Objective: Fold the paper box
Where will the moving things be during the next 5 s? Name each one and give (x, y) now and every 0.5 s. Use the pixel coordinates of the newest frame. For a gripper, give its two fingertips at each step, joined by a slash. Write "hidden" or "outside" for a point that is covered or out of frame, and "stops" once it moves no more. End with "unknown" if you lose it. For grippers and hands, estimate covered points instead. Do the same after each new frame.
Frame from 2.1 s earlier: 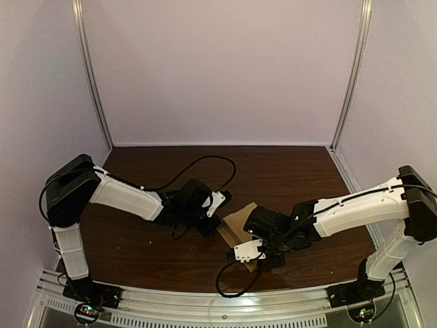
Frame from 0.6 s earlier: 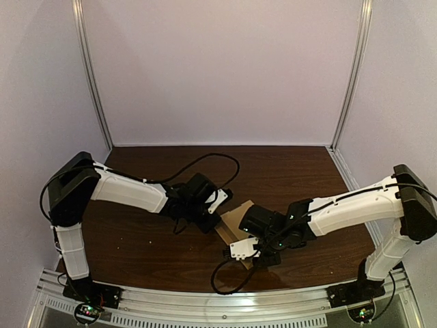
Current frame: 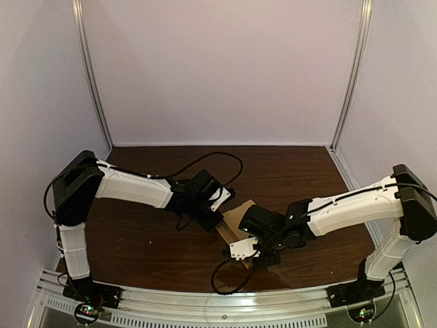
left gripper: (223, 217)/(219, 222) (226, 215)/(221, 221) (228, 214)/(222, 221) (227, 214)/(221, 221) (216, 214)/(212, 220) (228, 240)/(225, 243) (248, 263)/(244, 271) (262, 263)/(257, 273) (259, 264)/(255, 272) (255, 265)/(251, 272) (252, 266)/(248, 271)
right gripper: (255, 251)/(259, 249) (255, 251)/(259, 249) (255, 250)/(259, 248) (255, 249)/(259, 247) (259, 250)/(263, 248) (270, 248)/(274, 247) (284, 225)/(287, 226) (281, 235)/(284, 237) (278, 233)/(282, 235) (276, 231)/(279, 233) (273, 230)/(276, 232)

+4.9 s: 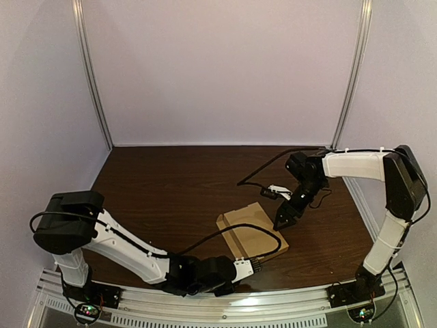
left gripper: (251, 266)/(248, 271) (255, 266)/(251, 272) (255, 266)/(251, 271) (250, 265)/(246, 270) (246, 263)/(242, 268) (243, 262)/(240, 266) (240, 261)/(238, 265) (239, 259)/(236, 263) (238, 258)/(236, 261) (239, 258)/(236, 261) (241, 258)/(238, 263)
right gripper: (274, 229)/(277, 230) (270, 237)/(274, 238) (271, 240)/(274, 241) (270, 228)/(273, 230) (268, 224)/(271, 226) (263, 236)/(266, 237) (259, 243)/(263, 245) stops

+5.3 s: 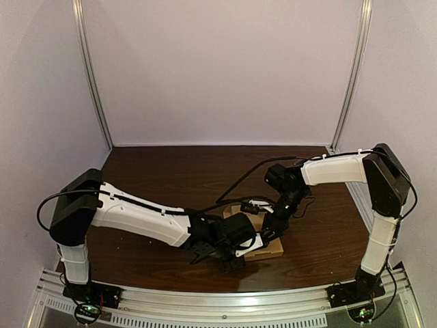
brown cardboard box: (253, 233) (253, 233) (253, 232) (253, 232) (252, 233) (247, 237) (241, 242) stops
left gripper: (244, 260)/(241, 264) (243, 253)/(239, 257) (235, 240)/(232, 244) (213, 208)/(211, 212) (228, 211)/(226, 213) (218, 216)/(216, 218) (207, 220)/(205, 223) (209, 220)/(207, 223) (211, 219)/(209, 222) stops
right gripper: (259, 244)/(262, 245) (261, 239)/(264, 241) (263, 231)/(266, 233) (263, 211)/(266, 213) (263, 213)/(266, 215) (256, 219)/(260, 221) (250, 224)/(254, 226) (250, 220)/(253, 221) (249, 217)/(252, 218) (248, 218)/(252, 220) (247, 220)/(251, 222)

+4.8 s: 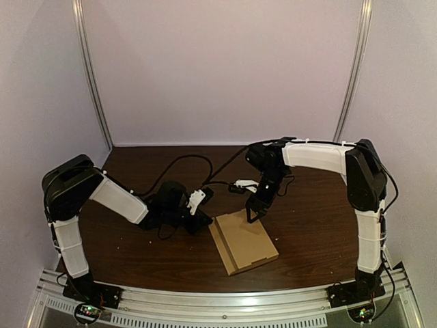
brown cardboard box: (242, 241) (244, 239) (247, 237) (245, 238) (244, 237) (244, 237) (244, 237) (245, 237) stops
right gripper: (247, 222)/(251, 223) (247, 217)/(251, 218) (234, 224)/(237, 225) stops

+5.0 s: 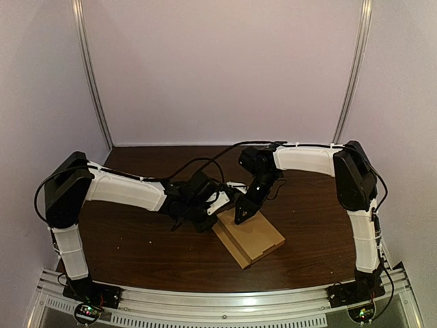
left gripper: (218, 219)/(214, 223) (213, 223)/(210, 227) (243, 255)/(239, 259) (253, 267)/(249, 273) (258, 266)/(254, 273) (259, 266)/(255, 273) (258, 266)/(254, 272) (260, 265)/(256, 271) (259, 265)/(255, 271) stops
right gripper: (234, 223)/(238, 225) (239, 218)/(243, 220) (262, 212)/(265, 214) (268, 221)/(271, 223) (268, 219)/(272, 221) (268, 219)/(272, 222) (269, 220)/(273, 222) (271, 223)/(274, 225) (271, 224)/(275, 226) (272, 229)/(275, 231) (272, 233)/(275, 235)

